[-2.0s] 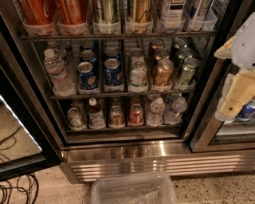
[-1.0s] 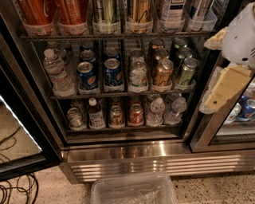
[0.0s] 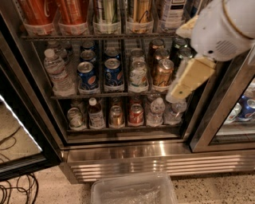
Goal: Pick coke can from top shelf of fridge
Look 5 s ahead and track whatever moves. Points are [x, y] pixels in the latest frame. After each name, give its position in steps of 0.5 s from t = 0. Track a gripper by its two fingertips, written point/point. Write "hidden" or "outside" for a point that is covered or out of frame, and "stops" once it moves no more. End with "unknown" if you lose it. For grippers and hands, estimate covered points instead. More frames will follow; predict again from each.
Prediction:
robot gripper with yellow fingers: [170, 100]/[177, 32] [138, 77]/[148, 13] [114, 49]/[128, 0] [103, 52]/[120, 0] [76, 53]/[102, 0] [41, 53]/[79, 0] [25, 52]/[69, 0] [23, 68]/[79, 12] [32, 76]/[96, 19] [37, 68]/[109, 18] [35, 67]/[112, 19]

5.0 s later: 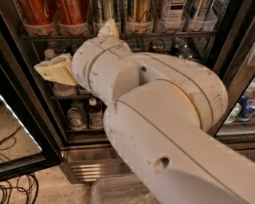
robot gripper with yellow fingers: [35, 67]/[112, 19] [32, 66]/[111, 18] [31, 65]/[108, 18] [30, 61]/[103, 15] [29, 57]/[101, 12] [29, 53]/[100, 9] [34, 42]/[99, 3] [29, 33]/[89, 3] [26, 26]/[87, 1] [26, 18]/[86, 0] [33, 12]/[86, 0]

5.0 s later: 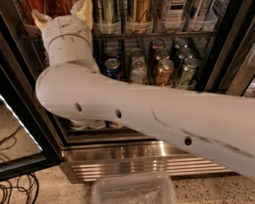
red Coca-Cola can: [72, 11] [72, 11] [72, 11] [72, 11] [72, 11] [72, 11] [72, 11] [68, 10] [68, 9] [69, 8] [71, 3]
robot gripper with yellow fingers: [33, 12]/[86, 0] [36, 12]/[84, 0] [38, 14]/[83, 0] [45, 12]/[86, 1] [49, 9]/[87, 1] [52, 7]/[87, 0] [53, 5]/[86, 0] [50, 2]/[83, 0] [49, 1]/[82, 0] stops

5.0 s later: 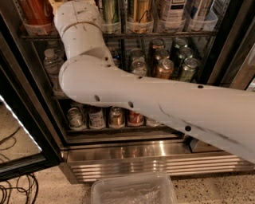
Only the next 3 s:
red Coca-Cola can: [71, 3] [77, 4] [82, 10] [81, 18] [69, 27] [56, 37] [46, 50]
robot gripper with yellow fingers: [50, 0]/[86, 0] [55, 0]/[93, 0] [59, 2]/[99, 0] [57, 9]/[98, 3] [44, 20]/[85, 12] [30, 32]/[72, 22] [18, 45]/[63, 34]

